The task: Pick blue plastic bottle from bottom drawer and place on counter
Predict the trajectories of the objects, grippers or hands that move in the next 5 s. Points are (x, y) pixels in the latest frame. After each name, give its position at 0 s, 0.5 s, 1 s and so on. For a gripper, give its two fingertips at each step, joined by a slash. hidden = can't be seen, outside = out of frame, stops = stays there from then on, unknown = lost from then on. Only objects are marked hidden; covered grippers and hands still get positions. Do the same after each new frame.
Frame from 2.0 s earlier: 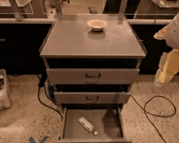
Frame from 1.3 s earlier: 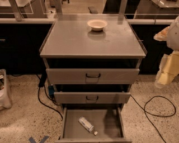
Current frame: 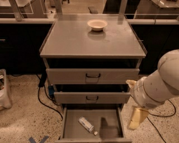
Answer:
robot gripper: (131, 128)/(126, 82) (131, 129)/(126, 82) (129, 132)/(125, 88) (125, 137)/(122, 96) (118, 142)/(117, 106) (112, 142)/(110, 109) (106, 142)/(104, 111) (102, 142)/(99, 113) (100, 142)/(98, 114) (98, 142)/(97, 115) (96, 142)/(95, 115)

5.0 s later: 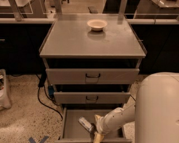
robot gripper: (96, 142)/(95, 115) (89, 142)/(88, 118) (87, 142)/(86, 118) (85, 142)/(84, 118) (84, 142)/(84, 116) (82, 141)/(85, 115) (83, 140)/(88, 114) (82, 139)/(88, 114) (80, 138)/(89, 115) stops

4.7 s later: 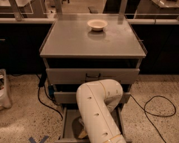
robot gripper: (79, 137)/(89, 116) (79, 138)/(89, 117) (79, 138)/(89, 117) (79, 137)/(89, 117) (77, 135)/(89, 116) (78, 135)/(89, 119) (81, 131)/(89, 120) (83, 128)/(88, 121) stops

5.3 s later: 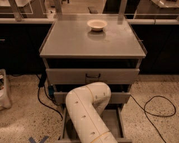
clear plastic bottle with blue label: hidden hidden hidden hidden hidden (74, 89) (77, 85) (78, 85) (79, 85) (75, 70) (66, 49)
robot gripper: (83, 126)/(87, 120) (78, 118)/(83, 114) (74, 111)/(79, 109) (71, 103)/(75, 103) (71, 92)/(74, 96) (71, 81)/(73, 89) (76, 74)/(76, 83) (76, 73)/(76, 82) (77, 72)/(77, 81) (71, 57)/(71, 67) (58, 33)/(61, 46)

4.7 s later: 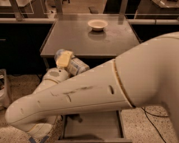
clear plastic bottle with blue label: (74, 65) (62, 41) (49, 20) (47, 5) hidden hidden hidden hidden hidden (82, 40) (82, 40)
robot gripper: (69, 51)/(70, 62) (53, 24)/(56, 38) (37, 4)/(43, 18) (38, 1)/(42, 5) (41, 0)/(45, 0) (48, 1)/(54, 0) (61, 13)/(67, 8) (72, 30)/(78, 22) (75, 40)/(81, 31) (75, 43)/(82, 35) (75, 44)/(82, 35)

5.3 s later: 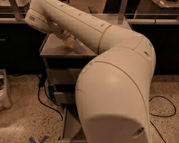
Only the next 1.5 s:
clear plastic bottle with blue label: (82, 41) (86, 44) stops
robot gripper: (73, 48)/(84, 33) (70, 52)/(86, 30) (67, 41)/(87, 19) (64, 23)/(86, 5)

